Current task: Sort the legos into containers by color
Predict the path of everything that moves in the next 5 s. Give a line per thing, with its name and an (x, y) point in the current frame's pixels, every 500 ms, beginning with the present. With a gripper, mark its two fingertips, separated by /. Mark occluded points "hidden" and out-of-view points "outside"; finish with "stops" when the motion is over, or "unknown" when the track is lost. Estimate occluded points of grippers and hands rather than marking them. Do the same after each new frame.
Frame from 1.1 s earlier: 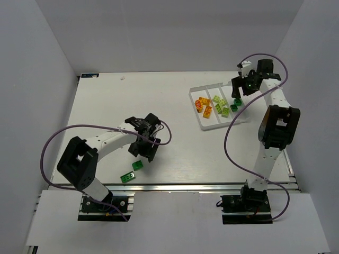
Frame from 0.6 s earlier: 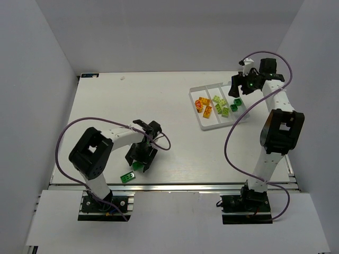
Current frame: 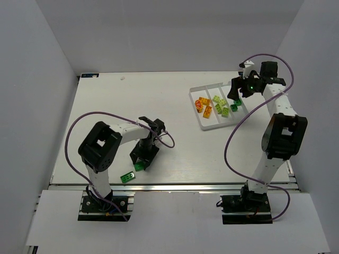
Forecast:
small square green brick: (139, 166) (140, 172) (170, 128) (187, 108) hidden hidden hidden (228, 98) (228, 98) (228, 98) hidden
robot's left gripper: (135, 164)/(145, 169) (139, 168)/(145, 171) (170, 122)/(176, 121) (185, 106)/(189, 101) (186, 98)/(189, 93) (183, 103)/(190, 91) (154, 117)/(163, 104) (135, 137)/(143, 122) (129, 159)/(134, 141) (128, 171)/(131, 155) (121, 183)/(127, 168)
robot's right gripper: (228, 96)/(240, 91) (227, 96)/(238, 91) (211, 118)/(215, 111) (190, 119)/(195, 109) (183, 102)/(187, 99) (186, 100)/(189, 98) (226, 92)/(230, 90) (229, 94)/(237, 90) (225, 94)/(234, 90) (219, 91)/(229, 85) (199, 116)/(200, 106)

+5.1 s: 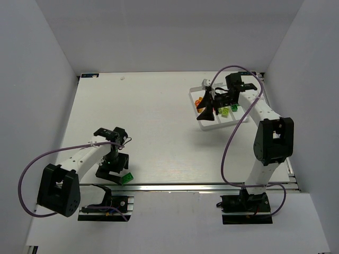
long green brick: (126, 179) (126, 179) (127, 176) (131, 170) (144, 142) (165, 121) hidden hidden (200, 96) (230, 82) (231, 93)
robot's left gripper: (120, 184)/(126, 170) (122, 185)/(128, 169) (125, 182)/(130, 167) (128, 176)/(130, 167) (142, 144)/(145, 138) (166, 117)/(169, 113) (172, 116)/(175, 111) (174, 115)/(177, 110) (165, 113)/(174, 102) (155, 121)/(164, 111) (150, 121)/(160, 112)
robot's right gripper: (197, 118)/(197, 108) (196, 119)/(196, 109) (197, 118)/(197, 108) (197, 118)/(198, 108) (191, 126)/(191, 115) (169, 119)/(175, 114) (170, 117)/(177, 114) (174, 117)/(175, 117) (202, 102)/(204, 101) (230, 90)/(232, 89) (228, 98)/(241, 93)

